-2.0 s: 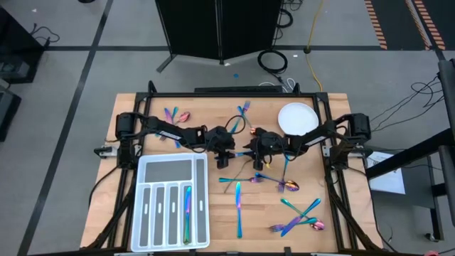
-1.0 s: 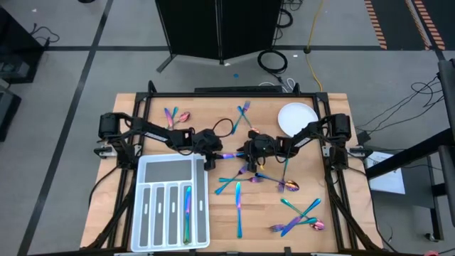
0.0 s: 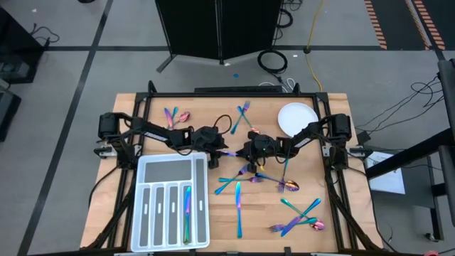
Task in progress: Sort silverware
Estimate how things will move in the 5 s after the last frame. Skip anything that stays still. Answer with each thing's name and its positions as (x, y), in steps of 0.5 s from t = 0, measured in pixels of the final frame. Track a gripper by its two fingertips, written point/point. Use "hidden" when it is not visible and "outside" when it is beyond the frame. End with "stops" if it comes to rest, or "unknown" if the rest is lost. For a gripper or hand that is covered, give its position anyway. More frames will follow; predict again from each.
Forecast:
iridescent knife: (237, 154) (237, 154) (236, 153) (234, 148) (231, 143) stops
robot's left gripper: (229, 148)/(229, 154) (229, 147)/(229, 153) (234, 144)/(234, 150) (215, 124)/(217, 128) (201, 123)/(202, 123) (204, 132)/(205, 132) (213, 136)/(214, 135) (214, 140)/(215, 140) stops
robot's right gripper: (238, 154)/(238, 153) (237, 153)/(238, 152) (236, 152)/(236, 151) (231, 151)/(231, 150) (231, 141)/(232, 140) (231, 142)/(231, 141) (231, 142)/(231, 141) (231, 142)/(231, 141) (231, 142)/(231, 141) (231, 142)/(231, 141) (233, 138)/(234, 137)

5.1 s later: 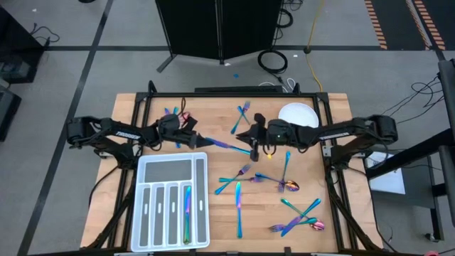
iridescent knife: (230, 146) (237, 154) (237, 154) (237, 152) (237, 144) (236, 131) (216, 133) (207, 134) (205, 133) (201, 124) (194, 147)
robot's left gripper: (214, 144)/(214, 144) (220, 148)/(220, 148) (221, 147)/(221, 147) (221, 147)/(221, 147) (215, 139)/(215, 144) (196, 131)/(195, 136) (206, 133)/(206, 139) (209, 132)/(209, 138) (209, 135)/(209, 136) (204, 127)/(204, 127) (197, 148)/(197, 148)
robot's right gripper: (236, 137)/(236, 136) (239, 147)/(239, 141) (241, 159)/(240, 154) (241, 155)/(241, 154) (242, 152)/(242, 152) (238, 137)/(238, 137) (213, 138)/(213, 138) (207, 138)/(207, 138) (207, 139)/(207, 138) (209, 136)/(210, 132) (220, 155)/(220, 149)

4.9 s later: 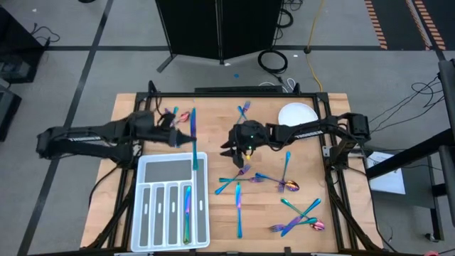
iridescent knife: (194, 139) (192, 183) (190, 215) (186, 212) stops
robot's left gripper: (197, 140)/(197, 140) (192, 186)/(192, 186) (192, 215)/(192, 215) (188, 212)/(189, 212) (185, 213)/(186, 213) (183, 214)/(187, 214) (191, 201)/(193, 202) (210, 182)/(212, 186) (223, 164)/(224, 168) (232, 182)/(232, 188) (230, 190)/(229, 196)
robot's right gripper: (220, 153)/(220, 147) (230, 168)/(229, 162) (238, 169)/(238, 163) (238, 169)/(238, 163) (238, 169)/(238, 163) (238, 169)/(238, 163) (238, 173)/(238, 166) (252, 193)/(251, 187) (265, 198)/(265, 191) (248, 200)/(245, 194) (237, 190)/(237, 190)

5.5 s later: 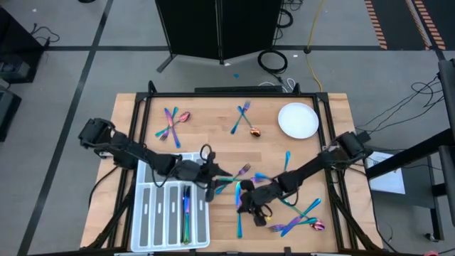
iridescent knife: (238, 210) (238, 210) (239, 205) (239, 205) (240, 206) (248, 204) (250, 205) (251, 205) (246, 198) stops
robot's left gripper: (233, 176)/(233, 182) (233, 175)/(233, 180) (234, 173)/(233, 178) (234, 168)/(234, 173) (234, 167)/(234, 173) (234, 165)/(234, 170) (234, 165)/(234, 170) (239, 174)/(238, 180) (239, 170)/(238, 175) (239, 167)/(238, 172) (247, 183)/(245, 188)
robot's right gripper: (237, 212)/(237, 212) (237, 213)/(237, 213) (231, 212)/(231, 212) (232, 222)/(232, 222) (234, 231)/(234, 231) (255, 229)/(255, 229) (253, 210)/(253, 210) (248, 201)/(248, 201) (240, 192)/(240, 192) (244, 192)/(244, 192) (257, 213)/(257, 213)

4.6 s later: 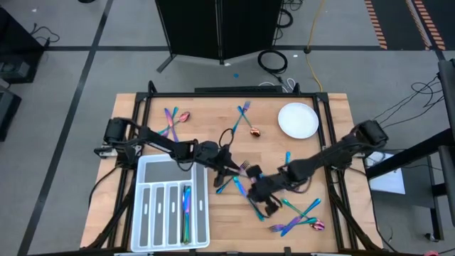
iridescent knife: (247, 198) (247, 198) (247, 198) (249, 194) (256, 194) (257, 194) (257, 193) (257, 189) stops
iridescent fork: (232, 177) (232, 177) (232, 177) (225, 179) stops
robot's left gripper: (241, 171)/(240, 176) (247, 185)/(246, 190) (244, 187)/(243, 192) (245, 188)/(243, 193) (247, 187)/(246, 192) (248, 187)/(247, 192) (249, 187)/(248, 192) (250, 186)/(248, 194) (252, 180)/(251, 191) stops
robot's right gripper: (247, 196)/(247, 196) (258, 215)/(258, 215) (260, 217)/(260, 217) (267, 205)/(267, 205) (270, 197)/(270, 197) (272, 193)/(272, 193) (273, 193)/(273, 193) stops

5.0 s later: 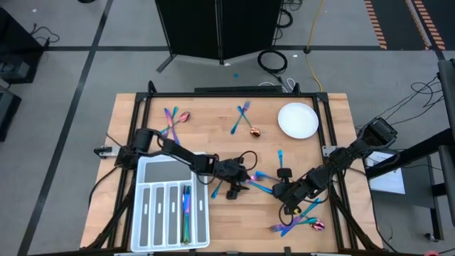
robot's left gripper: (250, 180)/(249, 190) (248, 182)/(247, 189) (248, 184)/(247, 189) (247, 184)/(246, 189) (246, 186)/(246, 188) (248, 184)/(248, 187) (251, 183)/(250, 186) (252, 183)/(251, 185) (256, 182)/(255, 184) stops
robot's right gripper: (276, 193)/(276, 193) (276, 193)/(276, 193) (276, 193)/(276, 193) (271, 194)/(271, 194) (271, 193)/(271, 193) (270, 190)/(270, 190) (266, 190)/(266, 190) (258, 186)/(259, 180) (258, 189)/(259, 180) (260, 187)/(261, 181) (261, 183)/(261, 182)

